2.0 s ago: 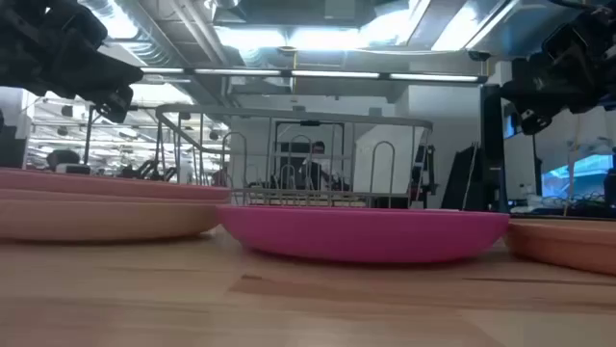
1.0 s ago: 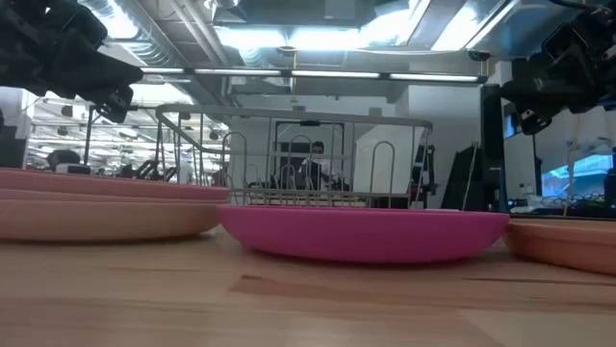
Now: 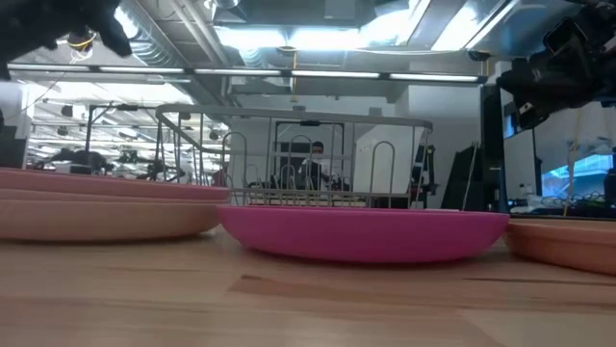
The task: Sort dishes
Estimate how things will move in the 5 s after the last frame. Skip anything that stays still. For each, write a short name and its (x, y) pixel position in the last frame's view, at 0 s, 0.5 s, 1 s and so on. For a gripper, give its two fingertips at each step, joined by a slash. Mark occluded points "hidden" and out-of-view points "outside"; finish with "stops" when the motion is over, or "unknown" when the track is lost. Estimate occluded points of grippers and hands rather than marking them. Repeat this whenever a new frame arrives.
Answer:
orange plate: (582, 245) (582, 245) (582, 245) (582, 245) (582, 245) (582, 245) (582, 245) (582, 245) (582, 245) (582, 245) (581, 232)
magenta plate: (363, 233) (363, 233) (363, 233) (363, 233) (363, 233) (363, 233) (363, 233) (363, 233) (363, 233) (360, 232) (346, 229)
robot's left gripper: outside outside outside outside outside (614, 83)/outside (613, 191)/outside outside outside outside outside
robot's right gripper: (504, 80)/(499, 84) (504, 77)/(499, 82) (504, 77)/(499, 81) (504, 77)/(499, 81) (504, 76)/(499, 81) (504, 77)/(499, 81) (504, 77)/(499, 81) (504, 77)/(499, 81) (504, 77)/(499, 81) (519, 68)/(513, 74) (519, 70)/(513, 76)

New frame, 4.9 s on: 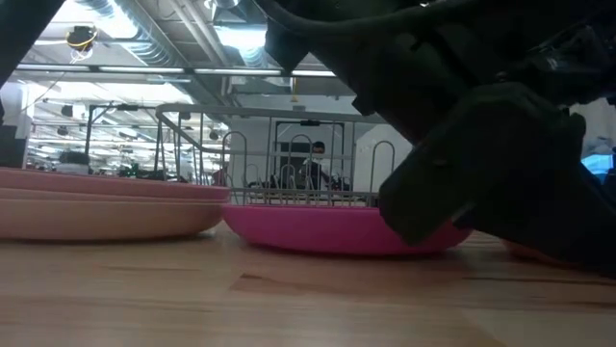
orange plate: (582, 245) (577, 180) (571, 115) (493, 27) hidden (173, 2) (167, 21) (161, 40) (185, 39) (256, 6) (232, 35)
magenta plate: (349, 229) (333, 229) (316, 228) stops
stack of pale pink plates: (101, 205) (95, 205) (89, 205) stops
robot's right gripper: (519, 70)/(513, 75) (520, 79)/(514, 84) (521, 62)/(515, 68) (528, 17)/(522, 24) (528, 28)/(522, 35) (528, 34)/(522, 40) (528, 40)/(522, 45) (524, 47)/(518, 52) (515, 52)/(510, 57) stops

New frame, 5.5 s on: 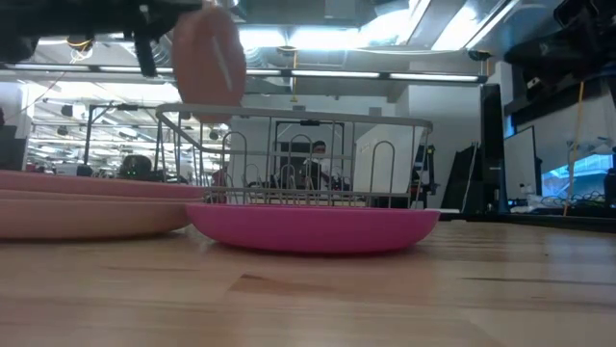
orange plate: (209, 65) (201, 104) (196, 131) (196, 131) (188, 133) (190, 143) (192, 153) (191, 153) (183, 138) (189, 151) (189, 151)
robot's left gripper: (200, 4)/(200, 4) (197, 47)/(197, 47) (202, 75)/(202, 73) (202, 75)/(203, 73) (200, 83)/(204, 67) (187, 90)/(195, 77) (185, 117)/(195, 107) (188, 111)/(197, 98) (182, 84)/(188, 68) (178, 101)/(186, 87) (176, 88)/(183, 73)
robot's right gripper: (510, 56)/(506, 60) (509, 56)/(505, 61) (509, 56)/(505, 61) (509, 56)/(505, 61) (510, 56)/(505, 61) (510, 56)/(505, 61) (510, 58)/(506, 62) (512, 73)/(508, 77) (512, 74)/(508, 78) (512, 74)/(508, 78) (513, 79)/(509, 83)

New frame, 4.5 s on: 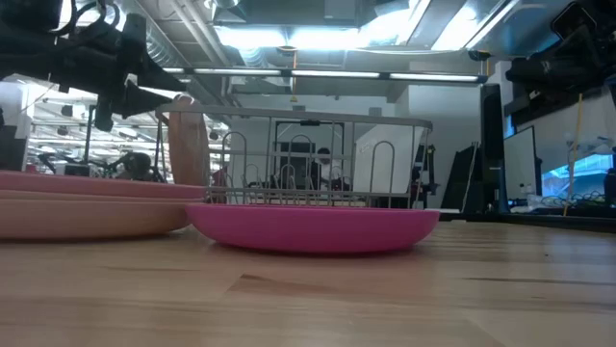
magenta plate: (313, 227) (313, 227) (313, 227) (313, 227) (313, 227) (313, 227) (313, 227) (313, 227) (316, 228) (347, 165) (384, 86)
robot's left gripper: (178, 101)/(186, 87) (176, 88)/(183, 73) (173, 59)/(176, 40) (189, 48)/(192, 29) outside outside (287, 144)/(277, 127) (253, 203)/(236, 205) (258, 241)/(239, 253) (283, 213)/(282, 213) outside

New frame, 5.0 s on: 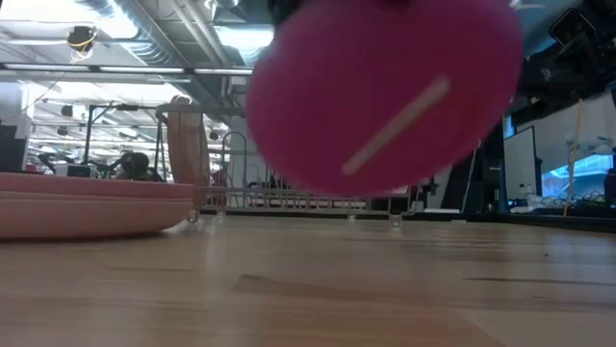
magenta plate: (384, 86) (305, 18) (237, 16) (190, 15) (239, 13) (299, 13) (249, 32) (232, 84) (228, 105) (225, 118) (222, 119)
robot's left gripper: outside outside outside outside outside outside outside (223, 23)/(223, 23) (228, 47)/(228, 47) (226, 59)/(226, 59) (226, 62)/(227, 57)

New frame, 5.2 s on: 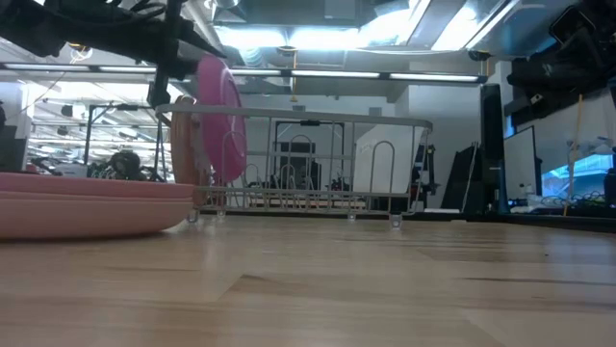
orange plate: (191, 151) (191, 151) (193, 152) (197, 155) (198, 155) (198, 155) (198, 155) (199, 155) (200, 156) (204, 157) (207, 157)
magenta plate: (221, 120) (220, 124) (219, 129) (218, 129) (218, 127) (218, 131) (218, 132) (218, 132) (222, 131) (225, 131) (228, 130)
robot's left gripper: (225, 63)/(227, 56) (217, 73)/(218, 67) (216, 84)/(218, 78) (216, 84)/(221, 71) (217, 73)/(223, 59) (217, 87)/(224, 76) (220, 88)/(228, 77) (223, 92)/(234, 72) (225, 88)/(235, 74) (227, 94)/(236, 85) (229, 81)/(239, 71)
robot's right gripper: (514, 78)/(510, 82) (514, 78)/(510, 82) (514, 78)/(510, 82) (514, 78)/(510, 82) (515, 82)/(511, 86) (515, 82)/(511, 86) (515, 82)/(511, 86) (514, 79)/(510, 84) outside/(496, 2) (466, 40)/(464, 45) (432, 92)/(432, 96)

